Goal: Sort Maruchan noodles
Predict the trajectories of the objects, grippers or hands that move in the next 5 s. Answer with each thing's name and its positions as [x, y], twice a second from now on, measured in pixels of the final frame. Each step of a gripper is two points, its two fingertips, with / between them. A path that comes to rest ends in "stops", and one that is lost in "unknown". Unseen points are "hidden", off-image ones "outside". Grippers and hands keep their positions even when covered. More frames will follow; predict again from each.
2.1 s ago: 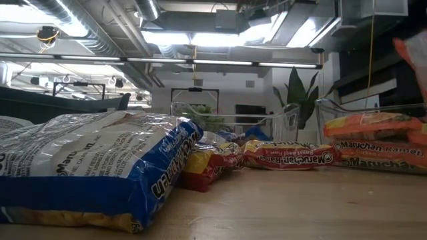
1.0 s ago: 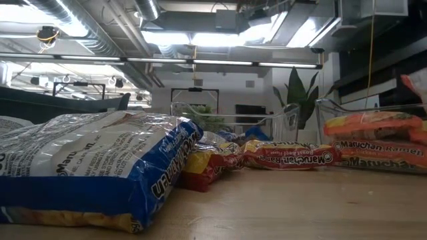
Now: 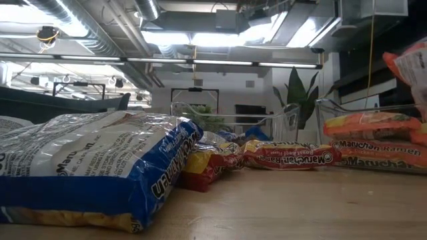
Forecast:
orange ramen packet: [412, 79] [421, 83] [421, 85] [420, 85] hidden hidden hidden hidden hidden hidden hidden

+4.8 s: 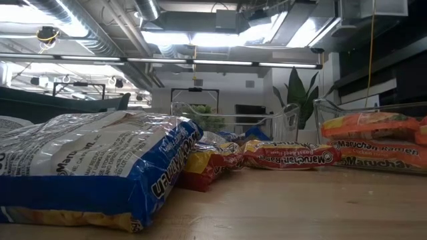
blue ramen packet: [93, 168] [93, 168] [92, 167] [91, 167] [87, 163] [87, 163] [98, 163] [110, 163] [113, 164] [116, 165] [113, 161]
red and yellow ramen packet: [197, 165] [200, 167] [203, 169] [207, 171] [205, 173] [205, 173] [217, 170] [228, 167] stops
left gripper: outside outside outside outside outside [44, 92]/[49, 87] [85, 74]/[91, 69] [127, 56]/[132, 51] [89, 103]/[97, 99] [52, 151]/[61, 146] [37, 169]/[47, 165]
right gripper: outside outside outside [147, 93]/[189, 145] [173, 63]/[208, 107] [239, 49]/[248, 58] [238, 54]/[246, 61] [237, 59]/[243, 64] [217, 48]/[244, 70] [198, 38]/[245, 77] [185, 40]/[241, 84]

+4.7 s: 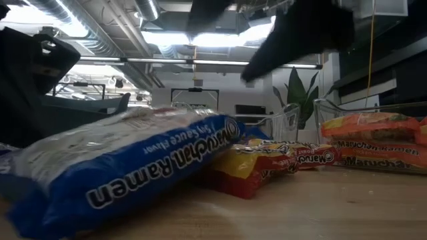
blue ramen packet: [117, 165] [111, 158] [106, 151] [103, 148] [103, 148] [103, 149] [116, 140] [143, 109] [221, 28] [245, 69] [248, 89]
right gripper: [190, 33]/[245, 79] [182, 45]/[238, 87] [173, 57]/[231, 94] [156, 58]/[216, 95] [129, 73]/[190, 109] [113, 100]/[171, 136] [125, 91]/[169, 119] [135, 84]/[167, 105] outside [245, 62]/[256, 65] [249, 81]/[257, 84]

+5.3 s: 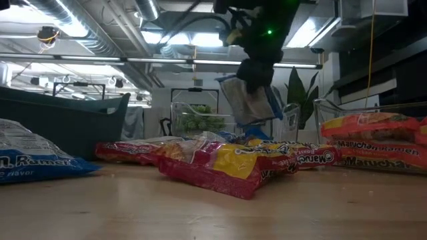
blue ramen packet: [250, 101] [251, 109] [253, 117] [254, 124] [256, 125] [256, 126] [258, 126] [260, 126] [261, 126] [263, 128] [264, 129]
clear plastic bin: [235, 132] [237, 132] [239, 132] [240, 132] [241, 132] [242, 132] stops
right gripper: [251, 92]/[258, 96] [257, 104]/[263, 106] [262, 116]/[268, 115] [267, 121]/[272, 119] [266, 100]/[271, 102] [265, 92]/[270, 95] [270, 103]/[274, 105] [260, 98]/[263, 100] [230, 81]/[233, 83] outside outside

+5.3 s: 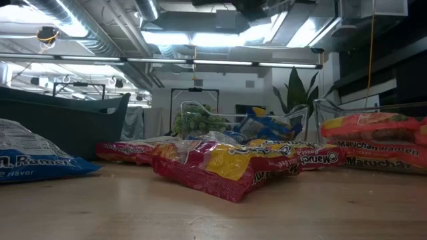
red and yellow ramen packet: [225, 168] [225, 168] [225, 168] [224, 166] [226, 163] [226, 163] [226, 162] [223, 155] [219, 146] [158, 62] [102, 6]
left gripper: outside outside [183, 113]/[188, 108] [179, 168]/[186, 163] [177, 179]/[185, 173] [177, 179]/[185, 173] [177, 179]/[185, 173] [176, 168]/[183, 162] [166, 113]/[172, 108] outside outside
right gripper: outside outside [337, 67]/[344, 94] [310, 59]/[329, 77] [278, 68]/[308, 88] [268, 121]/[311, 146] [239, 129]/[276, 167] [218, 125]/[258, 156] [213, 117]/[243, 146] [158, 46]/[183, 65] outside

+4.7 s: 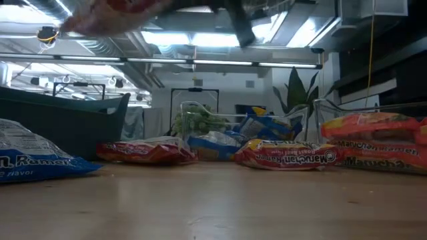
red and yellow ramen packet: [119, 8] [95, 16] [83, 67] [84, 87] [85, 96] [90, 111] [93, 118] stops
right gripper: [123, 1]/[147, 15] outside [87, 45]/[98, 63] [80, 68]/[91, 84] [84, 79]/[93, 93] [75, 84]/[95, 97] [113, 59]/[129, 66] [159, 104]/[166, 106] [158, 150]/[175, 142] [160, 154]/[174, 146] [161, 159]/[173, 150]

